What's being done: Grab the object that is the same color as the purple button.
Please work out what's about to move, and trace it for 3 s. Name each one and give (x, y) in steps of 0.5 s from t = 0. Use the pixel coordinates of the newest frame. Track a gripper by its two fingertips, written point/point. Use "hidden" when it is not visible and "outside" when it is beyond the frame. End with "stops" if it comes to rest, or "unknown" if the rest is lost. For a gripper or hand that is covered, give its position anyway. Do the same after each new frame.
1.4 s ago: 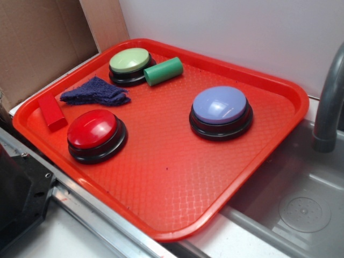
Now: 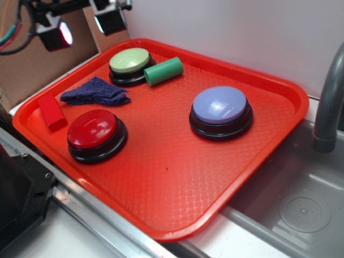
dark purple cloth: (96, 92) (96, 92) (96, 92) (97, 92) (98, 92) (97, 87) (96, 73)
green cylinder: (163, 71) (164, 71) (164, 71) (163, 75) (162, 81) (163, 84) (164, 85)
robot's right gripper: (70, 49)/(113, 34) (94, 76)/(131, 60) (97, 96)/(130, 82) (99, 103)/(131, 89) (108, 103)/(126, 94) (105, 98)/(119, 92) (106, 52)/(119, 49)

